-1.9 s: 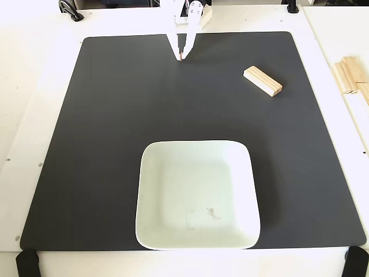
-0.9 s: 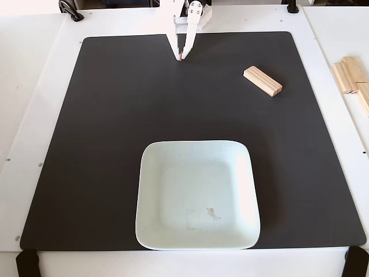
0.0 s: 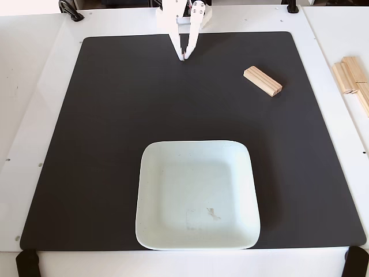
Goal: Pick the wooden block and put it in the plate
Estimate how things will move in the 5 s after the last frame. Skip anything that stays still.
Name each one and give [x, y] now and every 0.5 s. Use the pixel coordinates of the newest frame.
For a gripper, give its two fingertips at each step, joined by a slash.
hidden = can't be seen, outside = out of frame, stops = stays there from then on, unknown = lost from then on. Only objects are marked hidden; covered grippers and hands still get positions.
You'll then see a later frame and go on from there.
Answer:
wooden block: [263, 81] [263, 81] [263, 81] [263, 81] [263, 81] [263, 81] [263, 81] [263, 81] [260, 83] [212, 98] [164, 114]
white gripper: [182, 60]/[186, 59] [196, 44]/[200, 42] outside [250, 44]/[258, 39] [259, 66]/[273, 56] [257, 77]/[272, 68] [251, 84]/[266, 73] [249, 85]/[264, 74] [248, 84]/[260, 76] [202, 97]/[219, 95] [155, 110]/[179, 114]

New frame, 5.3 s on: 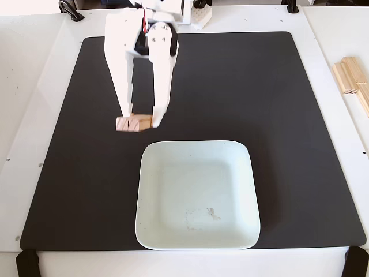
wooden block: [135, 123] [148, 181] [173, 191] [192, 196] [191, 205] stops
white gripper: [127, 118]/[155, 126] [139, 176]/[166, 181] [161, 187]/[189, 190] [180, 189]/[213, 189] [183, 189]/[222, 188] [183, 187]/[202, 187] [187, 162]/[193, 161] [204, 83]/[210, 82] [200, 55]/[205, 53] [196, 57]/[200, 55] [191, 59]/[196, 57]

